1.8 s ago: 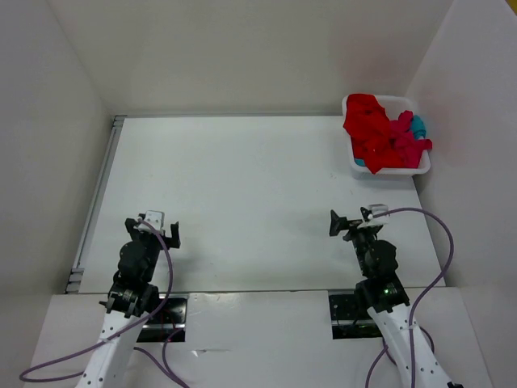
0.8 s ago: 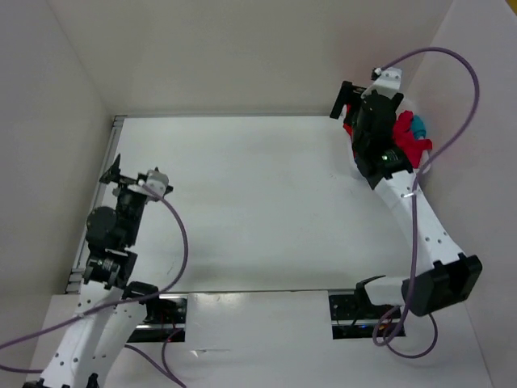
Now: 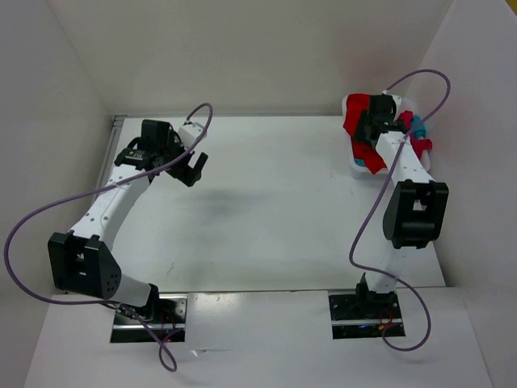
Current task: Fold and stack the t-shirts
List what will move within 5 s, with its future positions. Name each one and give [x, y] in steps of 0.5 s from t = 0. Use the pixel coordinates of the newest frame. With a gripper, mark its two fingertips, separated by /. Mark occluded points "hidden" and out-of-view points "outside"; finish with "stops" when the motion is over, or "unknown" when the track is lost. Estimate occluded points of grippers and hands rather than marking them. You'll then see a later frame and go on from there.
red t-shirt: [372, 133] [371, 132] [344, 87] [267, 228] [263, 238] [264, 238] [265, 238] [254, 219] [234, 186] stops
robot's left gripper: [180, 161]/[200, 177] [179, 161]/[200, 176] [162, 136]/[187, 149] [158, 141]/[182, 158] [185, 197]/[199, 218] [200, 239]/[205, 264] [211, 256]/[211, 256] [174, 178]/[174, 178] [142, 136]/[158, 154] [189, 178]/[195, 201] [193, 180]/[199, 196]
robot's right gripper: [363, 140]/[385, 146] [381, 138]/[381, 138] [390, 13]/[390, 13] [286, 129]/[312, 129] [274, 205]/[297, 205] [258, 173]/[281, 173] [273, 176]/[274, 176] [304, 174]/[304, 174] [284, 177]/[302, 185] [281, 169]/[302, 172] [273, 181]/[294, 184]

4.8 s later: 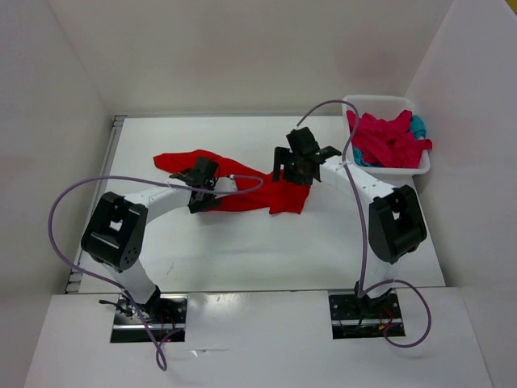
red t-shirt: [233, 183] [233, 183] [233, 183] [233, 184] [237, 187] [242, 205] stops
robot's left gripper: [190, 185]/[195, 205] [196, 179]/[201, 195] [195, 193]/[198, 208] [199, 199]/[199, 199] [194, 204]/[194, 204] [186, 210]/[189, 221] [189, 204]/[192, 217] [184, 202]/[189, 215] [186, 204]/[195, 208] [184, 212]/[195, 215] [191, 217]/[193, 218]
robot's right gripper: [273, 180]/[294, 182] [272, 182]/[292, 185] [272, 186]/[292, 189] [263, 198]/[286, 198] [286, 204]/[286, 204] [295, 225]/[295, 225] [281, 208]/[293, 211] stops

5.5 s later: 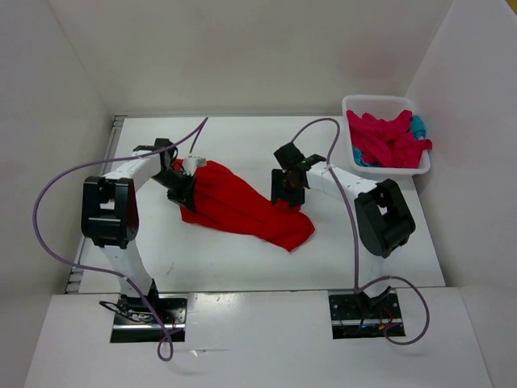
red t-shirt: [241, 208] [230, 156] [218, 104] [225, 98] [233, 106] [239, 123] [236, 173] [233, 188] [232, 182] stops
robot's left gripper: [195, 211]/[195, 211] [196, 202]/[196, 202] [120, 57]/[120, 57] [133, 168]/[133, 168] [139, 186]/[139, 186] [108, 83]/[108, 83] [145, 220]/[145, 220] [138, 227]/[138, 227] [141, 199]/[141, 199] [142, 191]/[142, 191] [126, 192]/[144, 198]
robot's right gripper: [274, 204]/[289, 206] [287, 214]/[287, 214] [327, 39]/[327, 39] [320, 186]/[320, 186] [307, 169]/[307, 169] [354, 69]/[354, 69] [312, 215]/[312, 215] [296, 214]/[296, 214] [296, 164]/[296, 164] [298, 148]/[299, 148] [295, 166]/[318, 170]

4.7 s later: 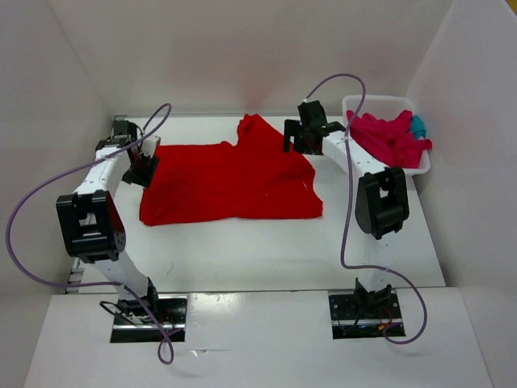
red t-shirt: [233, 179] [233, 179] [235, 179] [234, 195] stops
robot's left gripper: [131, 183]/[148, 188] [134, 220]/[151, 225] [150, 217]/[150, 217] [125, 229]/[145, 240] [132, 159]/[154, 177] [156, 188]/[175, 204] [156, 188]/[177, 204] [204, 168]/[217, 190] [276, 188]/[278, 213] [293, 198]/[293, 221] [286, 202]/[286, 222]
robot's right gripper: [286, 150]/[309, 152] [301, 197]/[323, 203] [313, 207]/[313, 207] [309, 216]/[321, 223] [303, 199]/[317, 206] [279, 189]/[292, 192] [281, 210]/[281, 210] [278, 229]/[287, 230] [299, 220]/[309, 225] [313, 215]/[324, 223] [318, 212]/[331, 223]

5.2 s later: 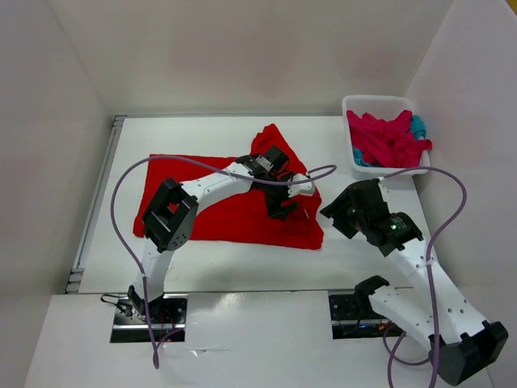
robot's left gripper: [285, 201]/[286, 221] [287, 203]/[288, 219] [290, 213]/[289, 220] [288, 216]/[288, 216] [280, 191]/[280, 191] [273, 182]/[273, 182] [268, 172]/[268, 172] [265, 174]/[265, 174] [263, 174]/[263, 174] [261, 173]/[262, 173] [257, 165]/[260, 169]
robot's right gripper: [323, 211]/[334, 222] [328, 210]/[339, 223] [329, 211]/[340, 223] [330, 211]/[340, 223] [324, 207]/[335, 218] [304, 205]/[319, 214] [298, 183]/[313, 192] [289, 179]/[304, 187] [288, 182]/[296, 187] [292, 180]/[292, 180] [289, 167]/[295, 170]

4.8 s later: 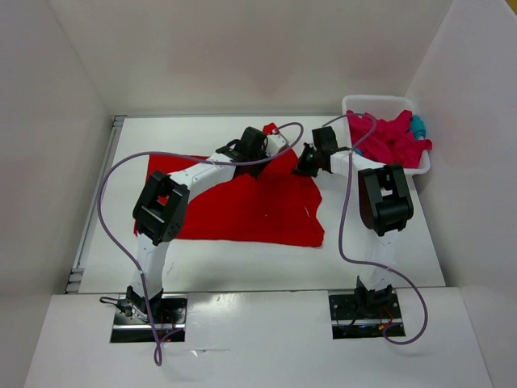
red t-shirt: [234, 195] [234, 194] [234, 194] [234, 194] [234, 194] [234, 194] [234, 195] [231, 207] [230, 221] stops
robot's left gripper: [259, 169]/[260, 170] [247, 160]/[259, 171] [152, 157]/[173, 163] [140, 161]/[161, 164] [123, 182]/[146, 185] [122, 229]/[144, 231] [143, 228]/[147, 229] [136, 236]/[136, 236] [111, 247]/[134, 254] [115, 175]/[139, 179] [135, 174]/[157, 176]
robot's right gripper: [292, 172]/[292, 172] [289, 162]/[302, 167] [306, 203]/[327, 215] [275, 128]/[296, 134] [286, 146]/[308, 150] [302, 219]/[325, 228] [308, 236]/[313, 239] [308, 243]/[308, 243] [301, 255]/[319, 264] [274, 152]/[289, 155] [276, 136]/[290, 139]

